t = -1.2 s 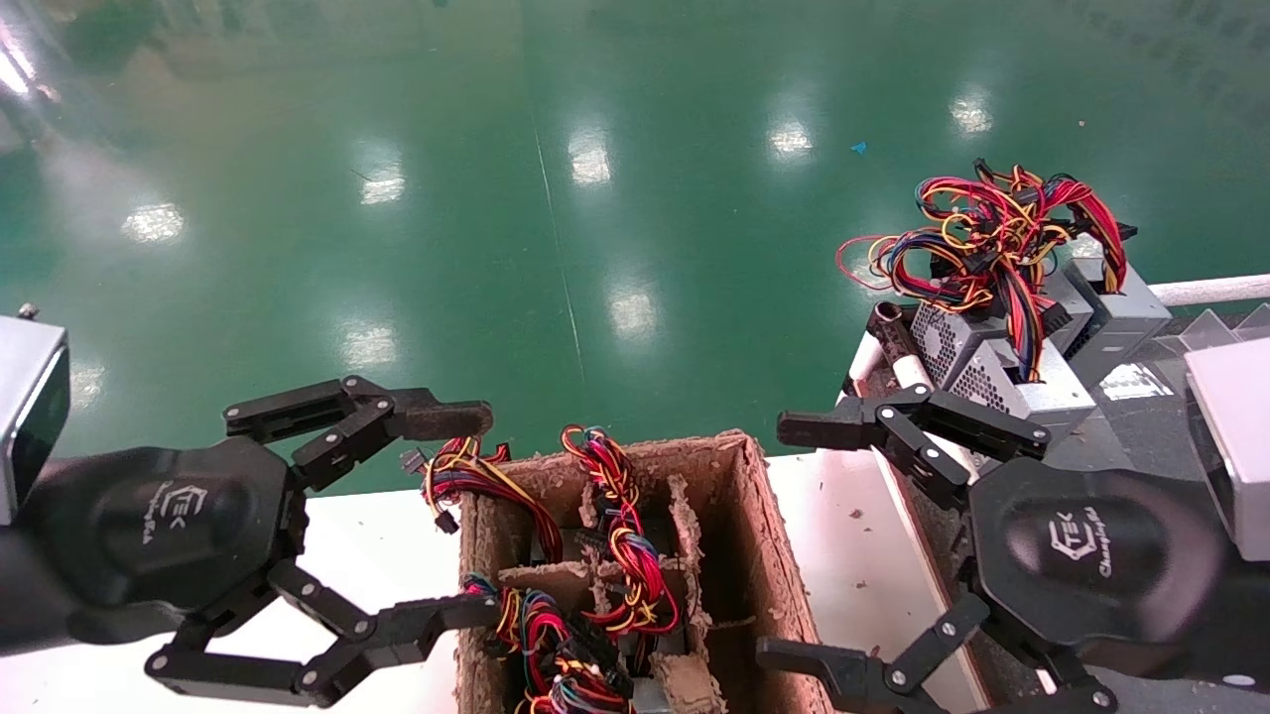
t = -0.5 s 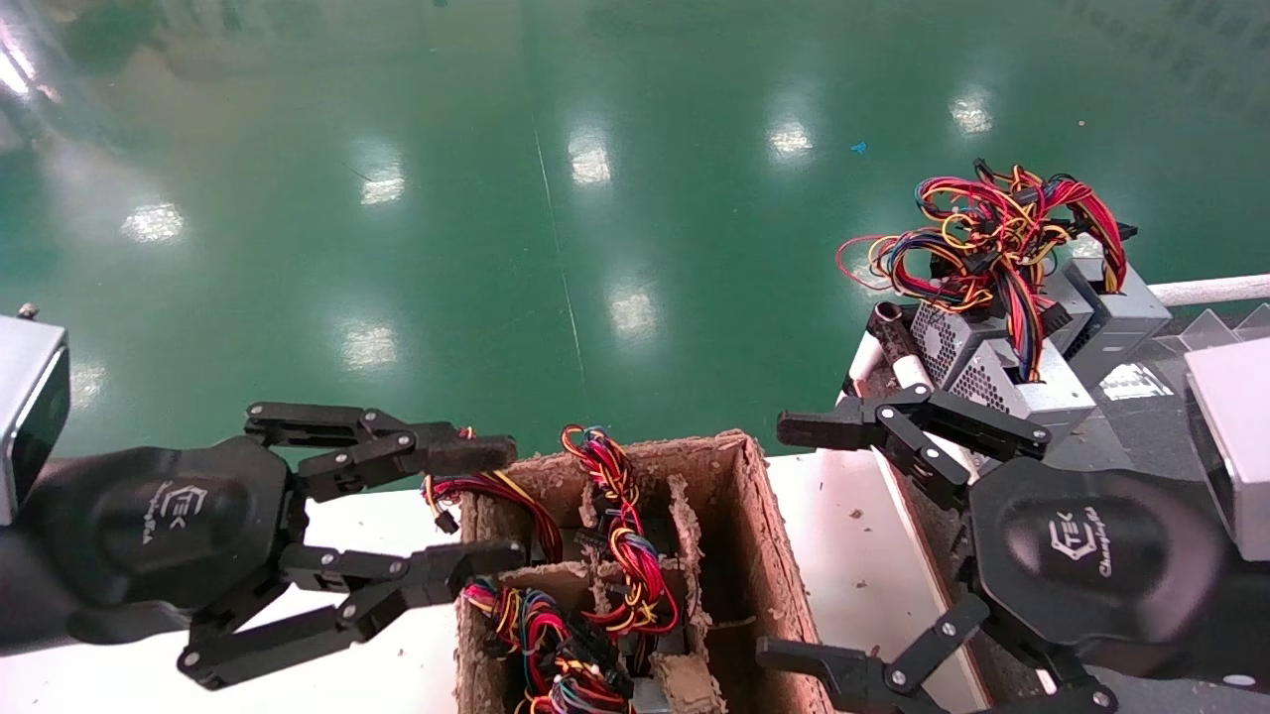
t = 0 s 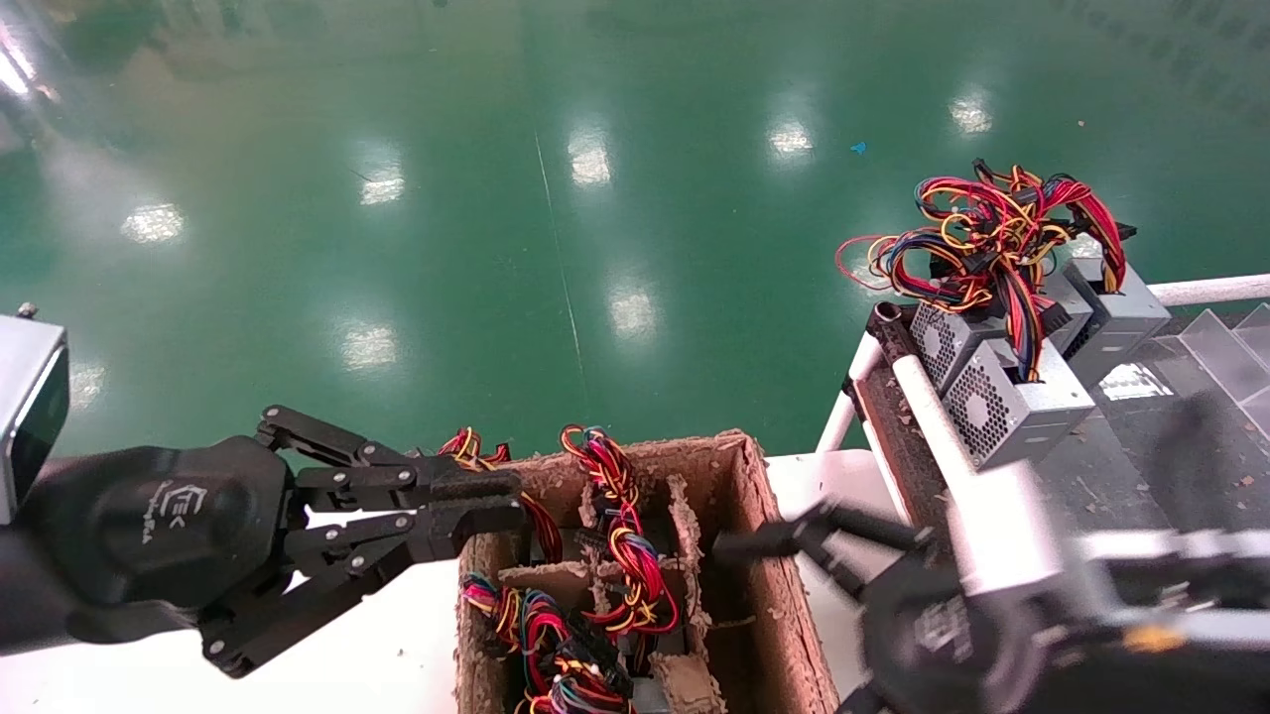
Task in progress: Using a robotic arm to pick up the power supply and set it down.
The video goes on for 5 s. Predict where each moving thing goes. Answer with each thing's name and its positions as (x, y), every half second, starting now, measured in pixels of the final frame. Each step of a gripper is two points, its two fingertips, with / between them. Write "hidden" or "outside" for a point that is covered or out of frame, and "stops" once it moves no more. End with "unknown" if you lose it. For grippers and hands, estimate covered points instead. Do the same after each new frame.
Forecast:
grey power supply with colourful cables: (603, 686) (603, 686) (603, 686) (603, 688) (607, 685) (643, 651) (755, 536) (921, 353) (1072, 385) (1171, 488) (1195, 504)
robot's left gripper: (524, 523)/(521, 480) (525, 506)/(524, 495) (525, 518)/(522, 484) (517, 561)/(511, 448) (498, 607)/(490, 418) (488, 624)/(481, 408) stops
robot's right gripper: outside/(732, 602) outside/(655, 684) outside/(615, 677) outside/(607, 692) (607, 712)/(610, 689) (647, 623)/(649, 607) (785, 436)/(789, 418) (1027, 246)/(1035, 227) (1227, 244)/(1238, 225) outside outside

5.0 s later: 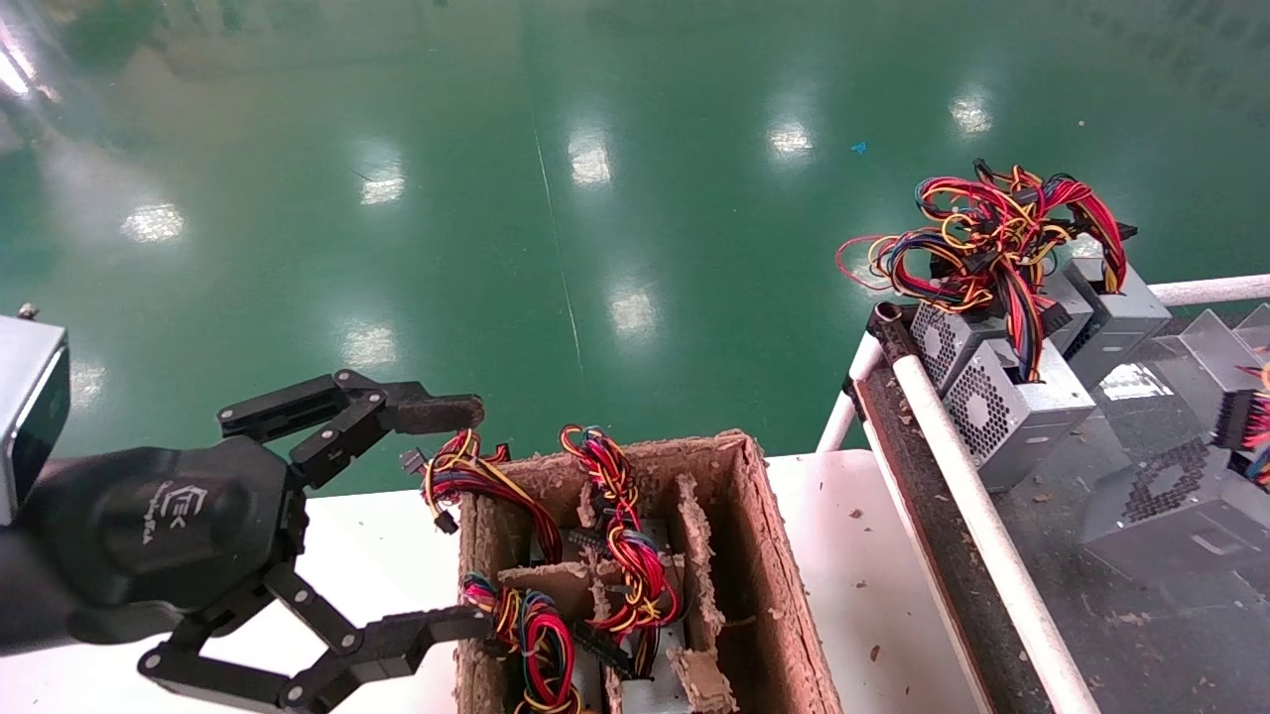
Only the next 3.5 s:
grey power supply with colourful cables: (1195, 504) (1151, 420) (1110, 368) (1085, 353) (1083, 357) stops
robot's right gripper: outside (1254, 305)/(1266, 293) (1165, 247)/(1175, 236) (1118, 243)/(1127, 234) (1115, 250)/(1125, 239) (1114, 236)/(1142, 206) (1057, 258)/(1106, 196) (975, 322)/(1023, 234)

